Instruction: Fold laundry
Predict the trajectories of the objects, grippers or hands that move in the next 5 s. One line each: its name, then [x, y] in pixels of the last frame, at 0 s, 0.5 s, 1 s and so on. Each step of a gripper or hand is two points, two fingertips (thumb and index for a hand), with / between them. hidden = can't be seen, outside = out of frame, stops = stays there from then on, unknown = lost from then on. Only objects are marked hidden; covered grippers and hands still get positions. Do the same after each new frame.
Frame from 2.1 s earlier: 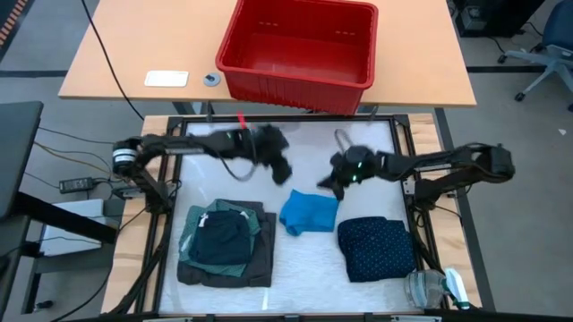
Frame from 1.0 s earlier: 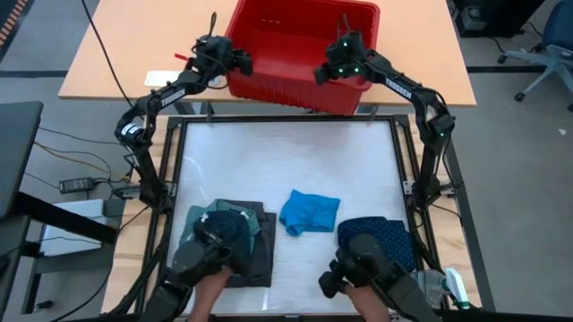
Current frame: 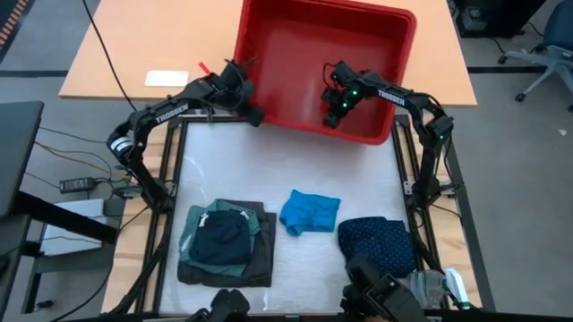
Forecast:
red plastic basket: [324, 64] [337, 81] [336, 80] [334, 88] [332, 95] [331, 100] [330, 101] stops
operator's right hand: outside [365, 307]/[375, 294] [368, 291]/[381, 279] outside outside outside outside outside outside outside outside
robot's left gripper: [259, 121]/[265, 125] [259, 122]/[264, 125] [265, 104]/[271, 107] [277, 112]/[281, 117] [259, 144]/[265, 148] [245, 178]/[252, 182] [227, 190]/[240, 197] [244, 188]/[254, 199] [247, 203]/[254, 215] [246, 203]/[254, 214] [249, 189]/[257, 201]
robot's right gripper: [322, 124]/[322, 124] [325, 113]/[325, 113] [325, 88]/[325, 87] [312, 86]/[312, 85] [297, 123]/[297, 122] [291, 142]/[291, 142] [300, 118]/[302, 113] [298, 188]/[299, 177] [294, 215]/[292, 198] [298, 219]/[300, 203] [297, 210]/[298, 208]

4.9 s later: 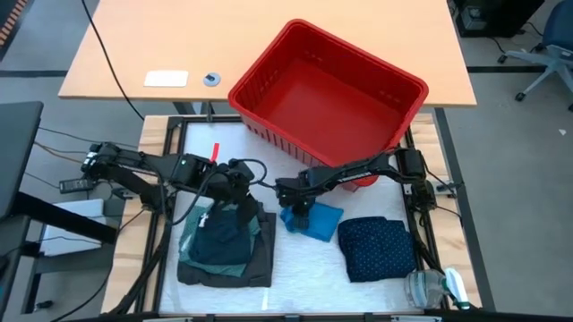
bright blue folded garment: [312, 219] [314, 160] [346, 113] [349, 140] [349, 150] stops
navy polka-dot garment: [377, 249] [377, 249] [377, 249] [377, 249] [377, 249] [377, 249] [377, 249] [377, 249] [376, 249] [373, 253] [364, 252]
robot's left gripper: [248, 192]/[256, 203] [250, 177]/[259, 187] [255, 154]/[265, 162] [257, 143]/[268, 148] [257, 139]/[267, 145] [267, 136]/[273, 145] [277, 141]/[280, 151] [279, 157]/[280, 169] [278, 156]/[280, 167] [280, 150]/[283, 161] [279, 147]/[283, 158]
robot's right gripper: [297, 216]/[297, 213] [302, 147]/[303, 145] [335, 107]/[336, 105] [336, 144]/[338, 141] [336, 124]/[346, 113] [343, 142]/[348, 126] [361, 231]/[362, 212] [360, 243]/[359, 223] [358, 240]/[355, 221] [357, 241]/[356, 238] [340, 235]/[340, 233]

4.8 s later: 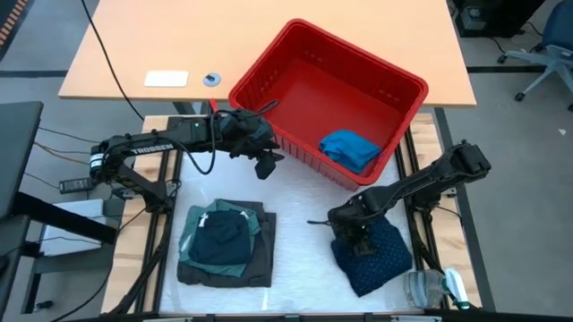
navy polka-dot garment: [371, 255] [353, 248] [336, 240] [330, 237] [328, 235] [312, 187] [321, 132] [332, 129] [341, 138] [350, 147] [350, 146]
robot's left gripper: [279, 148]/[283, 158] [279, 146]/[283, 156] [278, 146]/[282, 156] [276, 147]/[280, 157] [276, 150]/[281, 159] [278, 140]/[283, 149] [276, 136]/[282, 144] [277, 119]/[284, 125] [270, 109]/[279, 114] [255, 90]/[263, 94] [251, 88]/[259, 92]
robot's right gripper: [351, 244]/[351, 243] [321, 219]/[321, 217] [308, 230]/[304, 210] [310, 237]/[302, 218] [307, 227]/[306, 225] [303, 183]/[303, 180] [317, 120]/[317, 118] [347, 100]/[348, 98] [340, 130]/[341, 129] [334, 137]/[337, 133] [333, 101]/[341, 92]

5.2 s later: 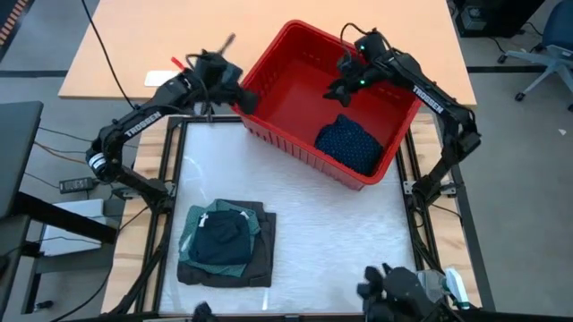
plain dark navy garment: [221, 238] [221, 238] [221, 238] [221, 238] [221, 238] [221, 238] [221, 238] [221, 238] [221, 236] [221, 232] [228, 224]
passer-by's hand: outside outside outside outside outside outside outside outside outside [338, 1]/[346, 3] [392, 24]/[390, 28]
robot's left gripper: [253, 93]/[260, 97] [257, 154]/[265, 160] [236, 189]/[243, 197] [206, 219]/[211, 228] [206, 236]/[211, 244] [203, 238]/[208, 246] [204, 231]/[208, 240] [204, 248]/[204, 259] [215, 250]/[212, 262] [213, 252]/[213, 253] [217, 231]/[217, 231]
robot's right gripper: [323, 97]/[327, 89] [297, 131]/[297, 124] [279, 160]/[279, 149] [238, 204]/[242, 194] [238, 227]/[243, 217] [233, 220]/[238, 211] [227, 213]/[228, 200] [233, 226]/[235, 211] [236, 226]/[241, 213] [238, 234]/[242, 221] [241, 225]/[244, 209]

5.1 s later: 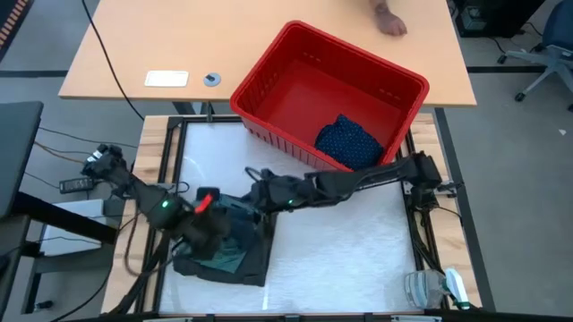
plain dark navy garment: [229, 222] [232, 214] [233, 208] [244, 194] [276, 94] [282, 98] [288, 103] [294, 107] stops
robot's left gripper: [221, 223]/[221, 224] [232, 207]/[232, 207] [238, 205]/[238, 205] [227, 183]/[227, 189] [223, 156]/[225, 161] [235, 143]/[238, 146] [232, 138]/[236, 140] [227, 150]/[231, 153] [227, 168]/[229, 172] [234, 189]/[234, 194] [247, 206]/[246, 212]
robot's right gripper: [239, 219]/[242, 202] [239, 216]/[241, 198] [239, 210]/[241, 198] [253, 191]/[254, 189] [280, 94]/[281, 93] [288, 92]/[288, 91] [292, 106]/[296, 107] [306, 77]/[316, 73] [277, 92]/[284, 85] [254, 163]/[262, 151] [255, 206]/[261, 192]

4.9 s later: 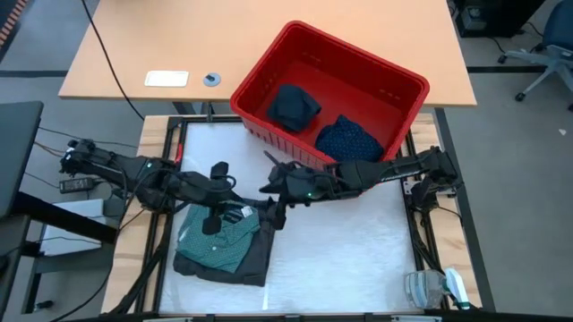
green checked shirt: [217, 233] [217, 233] [217, 233] [217, 233] [217, 233] [230, 234] [252, 235] [260, 234] stops
dark grey folded trousers: [227, 241] [227, 241] [227, 241] [227, 241] [227, 241] [238, 243] [257, 245] [265, 246] stops
robot's left gripper: [244, 202]/[243, 208] [246, 227]/[244, 232] [237, 230]/[236, 235] [228, 230]/[228, 234] [215, 231]/[216, 235] [226, 241]/[226, 246] [255, 239]/[255, 244] [255, 239]/[255, 244] [226, 227]/[229, 232] [226, 226]/[236, 234] [227, 238]/[233, 242]
robot's right gripper: [254, 203]/[260, 189] [251, 227]/[259, 214] [240, 241]/[247, 230] [241, 227]/[250, 218] [254, 222]/[262, 215] [257, 242]/[265, 236] [274, 260]/[282, 255] [281, 255]/[289, 249] [274, 234]/[281, 227] [272, 223]/[280, 217] [272, 226]/[279, 220]

